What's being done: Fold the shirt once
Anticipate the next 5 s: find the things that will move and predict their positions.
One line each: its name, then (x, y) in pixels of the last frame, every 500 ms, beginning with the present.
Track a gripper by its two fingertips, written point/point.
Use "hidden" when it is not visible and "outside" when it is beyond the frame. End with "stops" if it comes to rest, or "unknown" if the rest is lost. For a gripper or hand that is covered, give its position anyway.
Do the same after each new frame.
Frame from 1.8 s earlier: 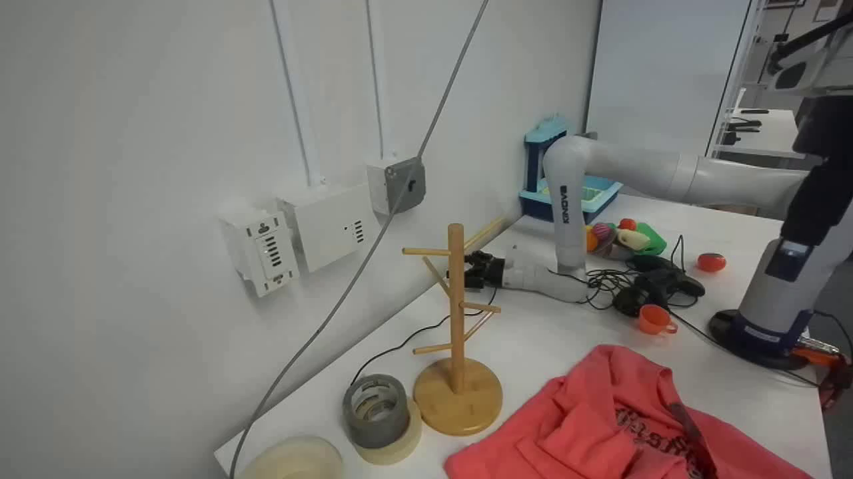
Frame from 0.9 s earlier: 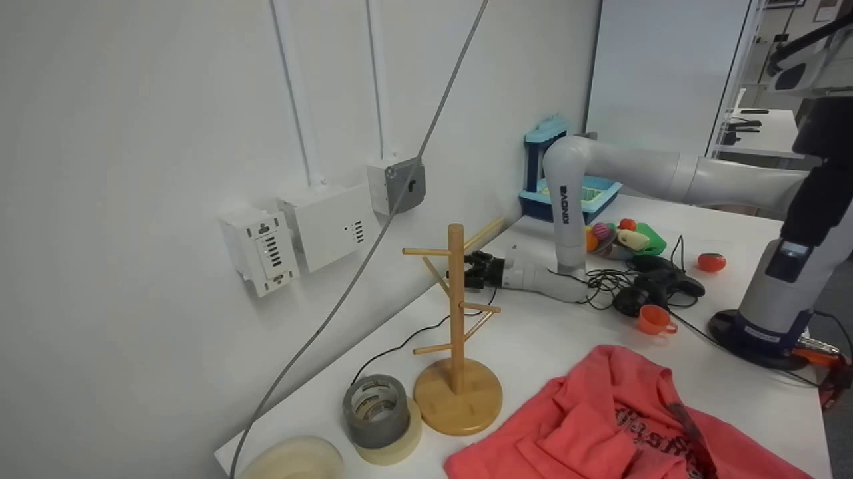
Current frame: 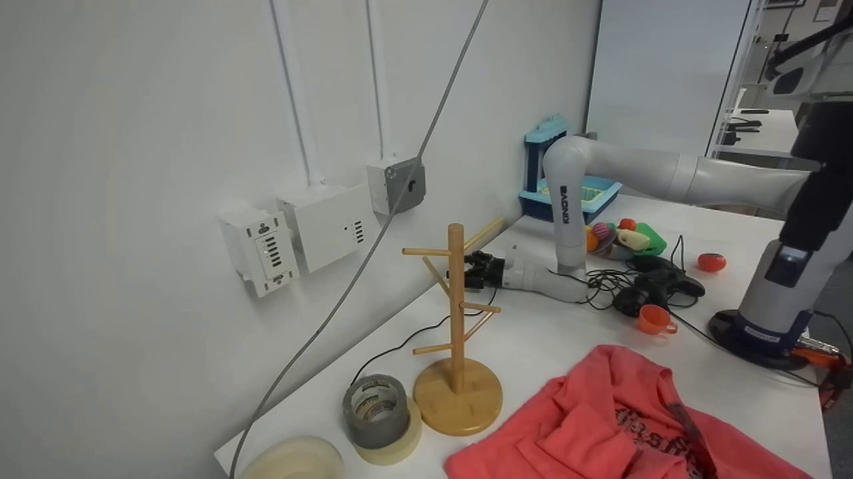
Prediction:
gripper: (792, 265)/(780, 281) (792, 287)/(775, 306) (789, 314)/(775, 337) (727, 365)/(709, 396) (716, 372)/(697, 405) (700, 388)/(681, 425) (623, 412)/(600, 455) (557, 426)/(530, 471) (556, 424)/(530, 470) (543, 411)/(522, 456) (512, 431)/(492, 478)

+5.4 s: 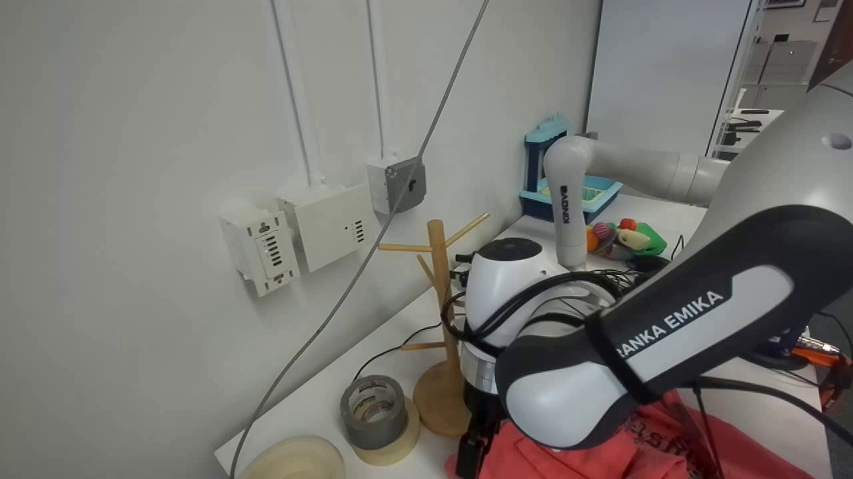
gripper: (493, 430)/(472, 478) (492, 413)/(471, 459) (510, 428)/(484, 478) (541, 432)/outside (580, 459)/outside (562, 471)/outside (515, 452)/outside (489, 456)/outside (462, 458)/outside (452, 467)/(452, 468) (467, 466)/(466, 468)

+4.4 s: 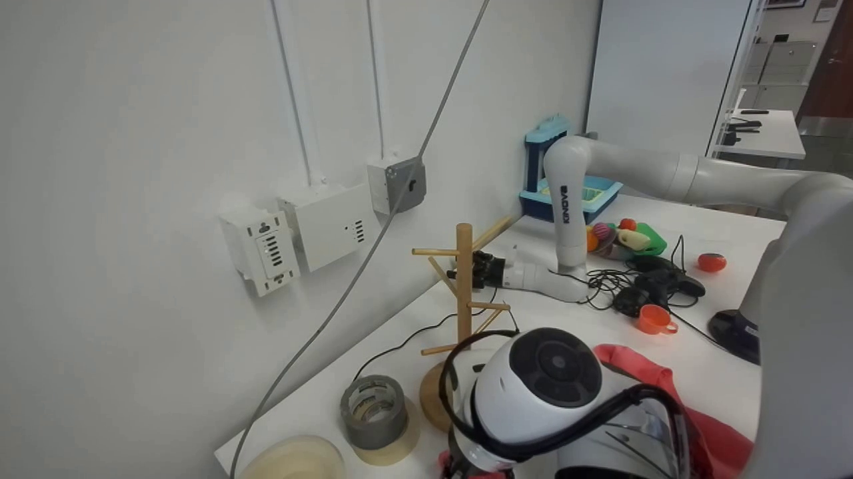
red shirt: (622, 428) (625, 428) (628, 428) (630, 427) (637, 420) (647, 414) (650, 417) stops
gripper: (452, 464)/(451, 466) (463, 474)/(462, 476) (501, 398)/(500, 399) (545, 368)/(544, 370) (579, 331)/(578, 332) (607, 309)/(606, 310) (642, 332)/(630, 346) (643, 344)/(611, 380) (619, 414)/(579, 457) (594, 465)/outside outside

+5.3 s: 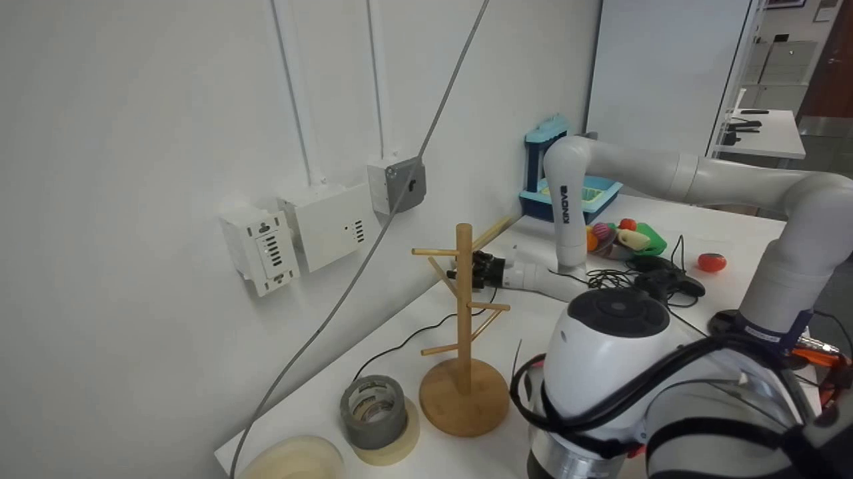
gripper: outside outside outside outside (553, 473)/(550, 478) (634, 440)/(630, 444) (744, 458)/(739, 461) (793, 460)/(768, 468) (805, 443)/(746, 467) (777, 418)/(736, 460) (751, 406)/(728, 455)

